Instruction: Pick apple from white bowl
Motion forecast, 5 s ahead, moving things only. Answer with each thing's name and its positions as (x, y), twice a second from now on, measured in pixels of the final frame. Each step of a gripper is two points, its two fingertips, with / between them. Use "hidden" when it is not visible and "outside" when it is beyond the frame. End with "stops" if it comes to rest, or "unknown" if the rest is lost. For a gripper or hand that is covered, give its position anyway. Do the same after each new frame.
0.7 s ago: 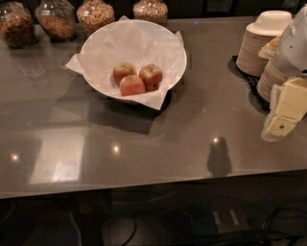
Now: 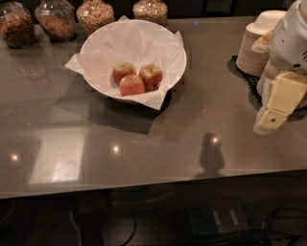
robot gripper with beige fingers: (259, 131)/(253, 48) (230, 114)/(228, 37) (201, 96)/(203, 25) (178, 82)/(182, 16) (163, 77)/(165, 14) (150, 73)/(149, 16) (144, 69)/(140, 23) (144, 72)/(138, 41) (146, 79)/(139, 51) (150, 87)/(141, 55) (151, 91)/(141, 58)

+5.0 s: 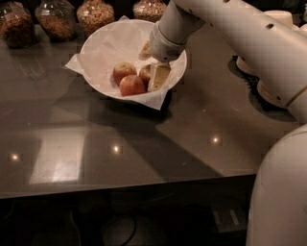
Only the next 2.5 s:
red apple: (151, 77) (151, 77) (151, 77) (150, 77) (153, 77) (155, 66)
robot gripper with beige fingers: (151, 91)/(141, 58) (151, 90)/(142, 60) (151, 90)/(143, 62) (150, 89)/(144, 66) (154, 89)/(147, 66) (157, 79)/(149, 53)

